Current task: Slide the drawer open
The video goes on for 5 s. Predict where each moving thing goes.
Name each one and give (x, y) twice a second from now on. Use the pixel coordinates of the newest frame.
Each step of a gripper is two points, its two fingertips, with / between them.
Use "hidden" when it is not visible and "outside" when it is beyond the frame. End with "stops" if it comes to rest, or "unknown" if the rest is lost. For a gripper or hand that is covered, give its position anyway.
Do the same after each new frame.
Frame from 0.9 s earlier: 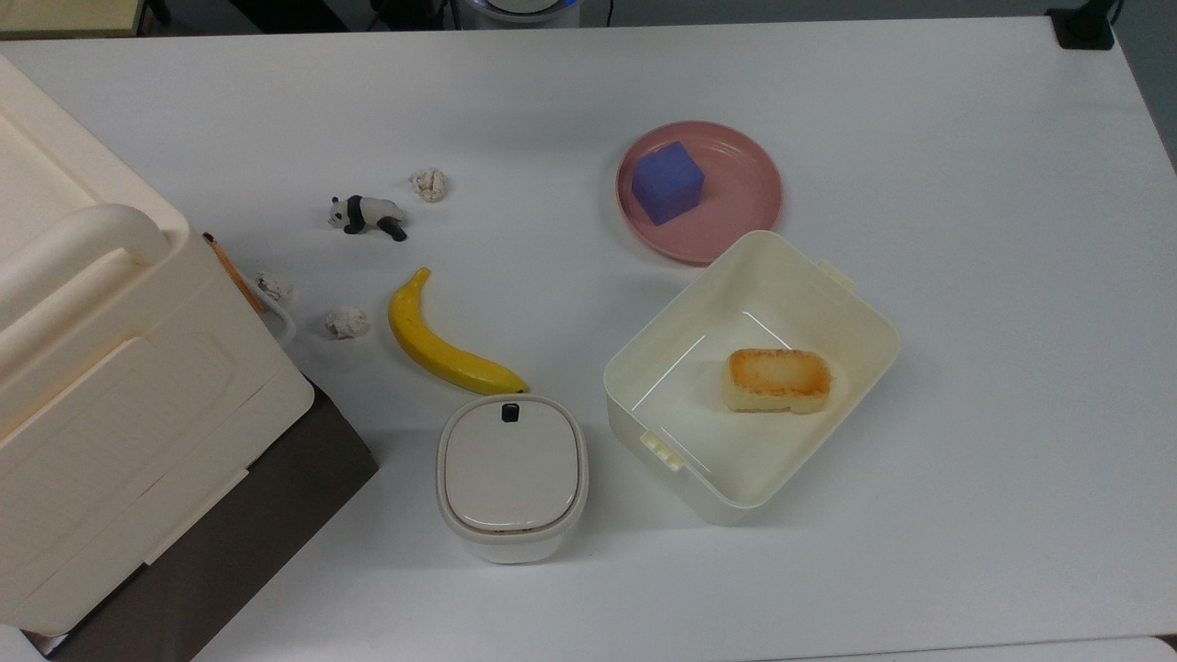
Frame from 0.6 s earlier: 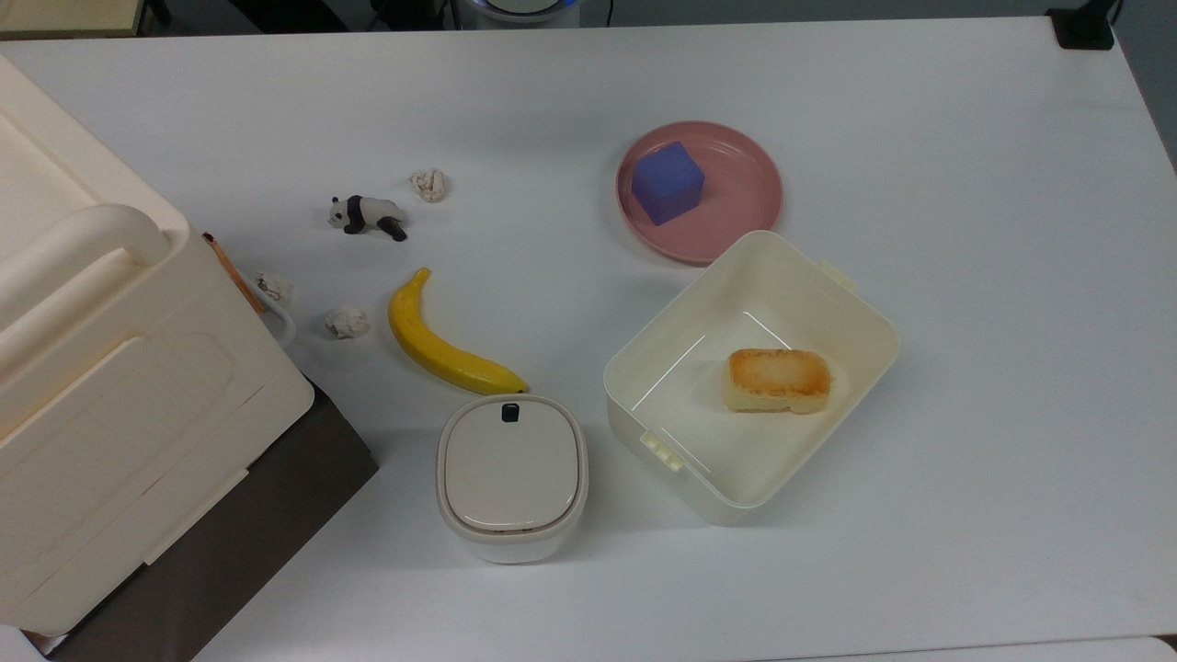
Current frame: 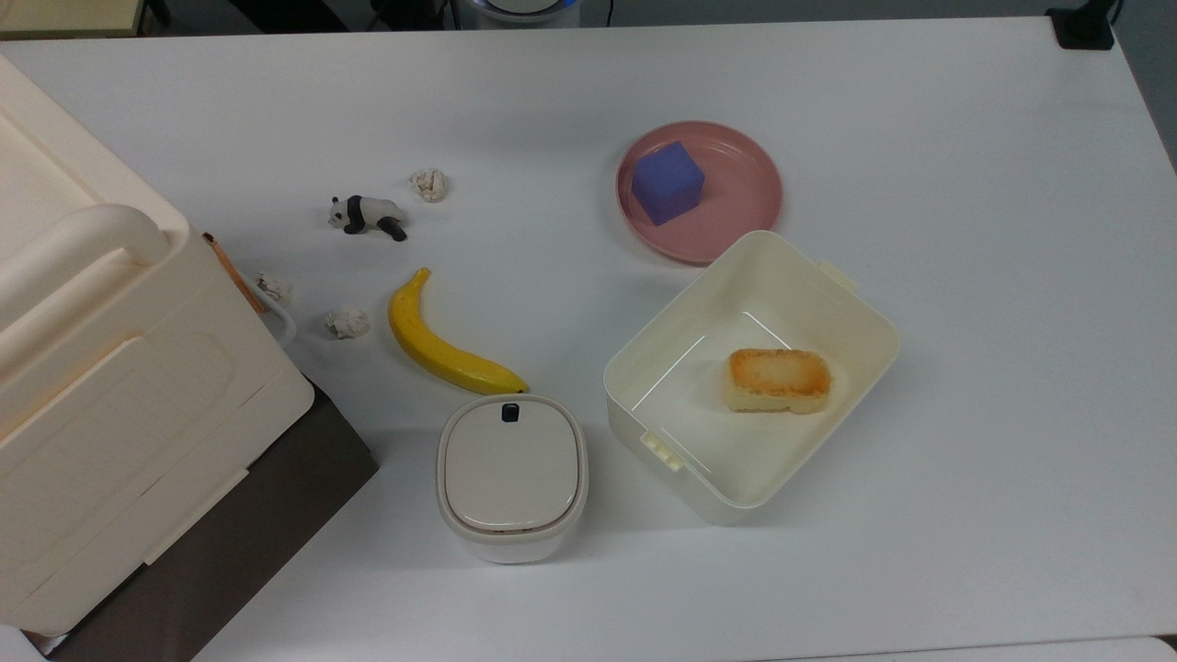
wooden drawer with white handle: (125, 384) (125, 384) (125, 384) (125, 384) (125, 384) (125, 384) (125, 384) (125, 384) (129, 382) (150, 364) (183, 337)
gripper: outside/(430, 8) outside/(430, 11) (327, 7)/(431, 5) (288, 32)/(384, 3) (246, 96)/(335, 64) (200, 172)/(286, 142) (219, 242)/(294, 207) (217, 260)/(294, 227) (226, 271)/(305, 242) (275, 285)/(354, 260) (323, 266)/(406, 241)

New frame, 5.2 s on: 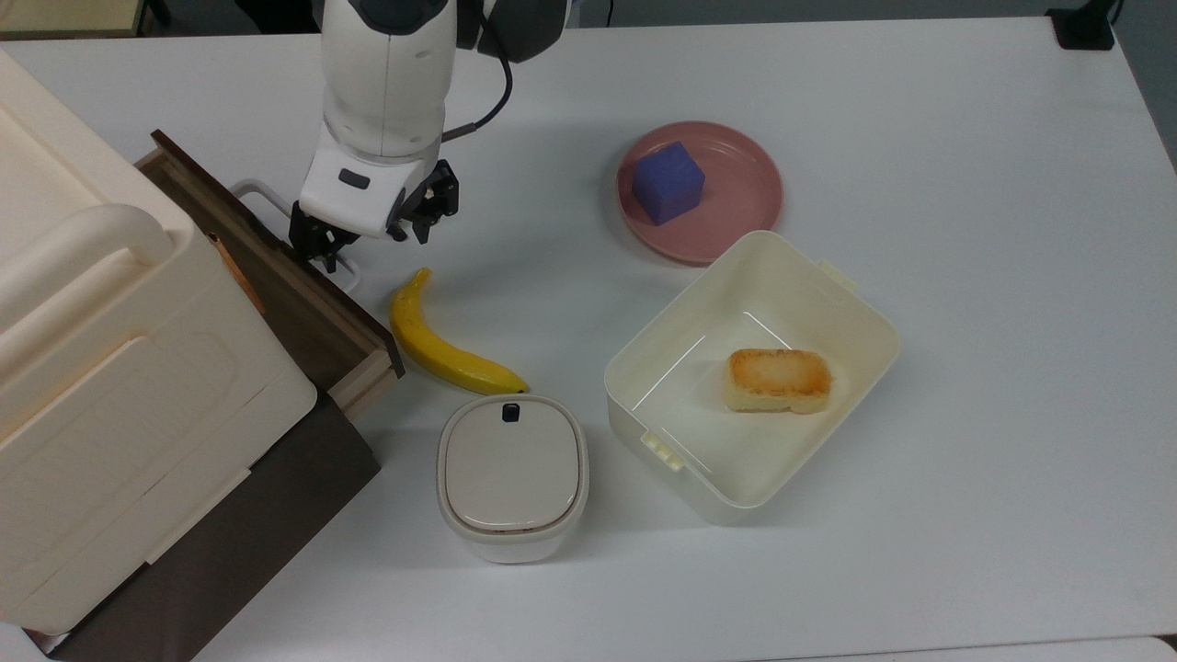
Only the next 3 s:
wooden drawer with white handle: (195, 327) (223, 308) (246, 295) stops
gripper: (333, 261)/(416, 236) (363, 243)/(445, 216) (388, 236)/(470, 207) (390, 194)/(482, 165) (359, 91)/(458, 90) outside outside

